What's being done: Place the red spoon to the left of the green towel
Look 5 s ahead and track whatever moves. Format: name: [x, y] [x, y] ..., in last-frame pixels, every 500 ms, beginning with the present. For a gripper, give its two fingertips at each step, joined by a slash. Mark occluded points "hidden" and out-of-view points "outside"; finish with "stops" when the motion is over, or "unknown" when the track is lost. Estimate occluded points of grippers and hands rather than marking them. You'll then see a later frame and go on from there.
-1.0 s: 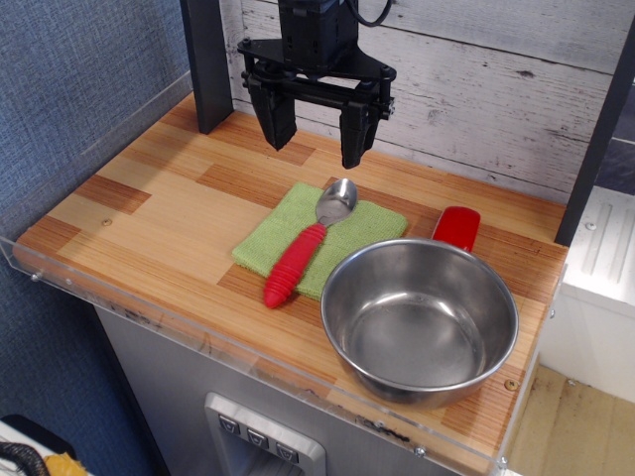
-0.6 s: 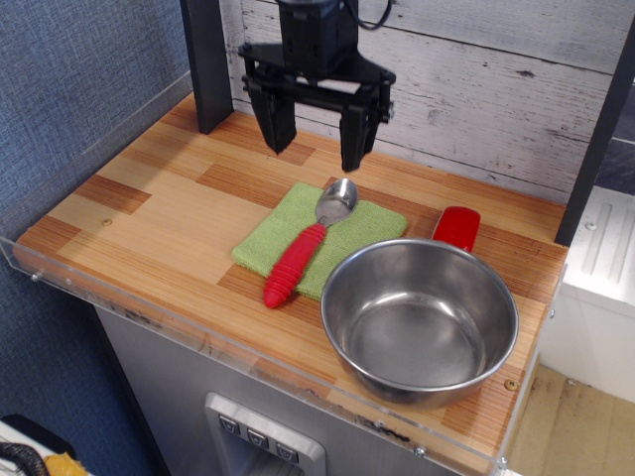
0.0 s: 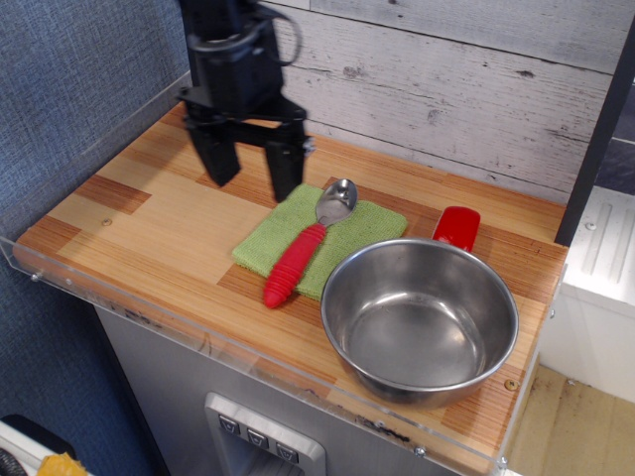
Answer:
red-handled spoon: [308, 242] [308, 242] [308, 242] [308, 242] [308, 242] [308, 243] [310, 244] [266, 189] [190, 145] [194, 148] [199, 166]
black robot gripper: [222, 184]/[283, 200] [234, 215]/[293, 240] [258, 232]/[316, 262] [255, 233]/[313, 261] [261, 242]/[319, 269] [272, 252]/[319, 274] [283, 258]/[311, 271] [239, 208]/[268, 218] [162, 163]/[192, 170] [168, 163]/[193, 171] [172, 178]/[195, 189]

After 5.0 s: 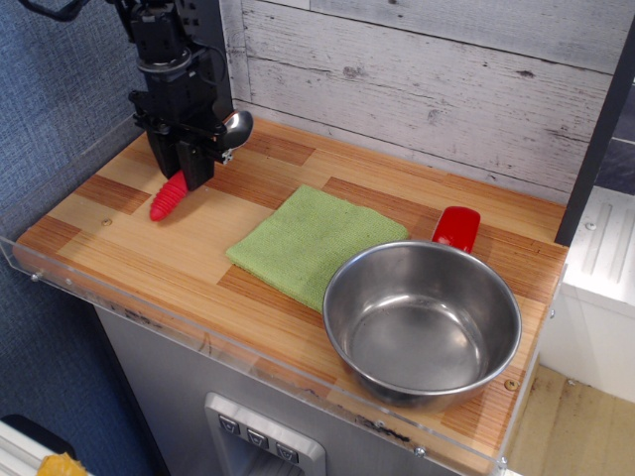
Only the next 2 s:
red-handled spoon: [199, 166] [193, 173] [196, 179] stops
black robot gripper: [172, 178]/[195, 189] [164, 187]/[191, 198] [159, 197]/[202, 216] [165, 169]/[222, 189] [183, 167]/[248, 184]

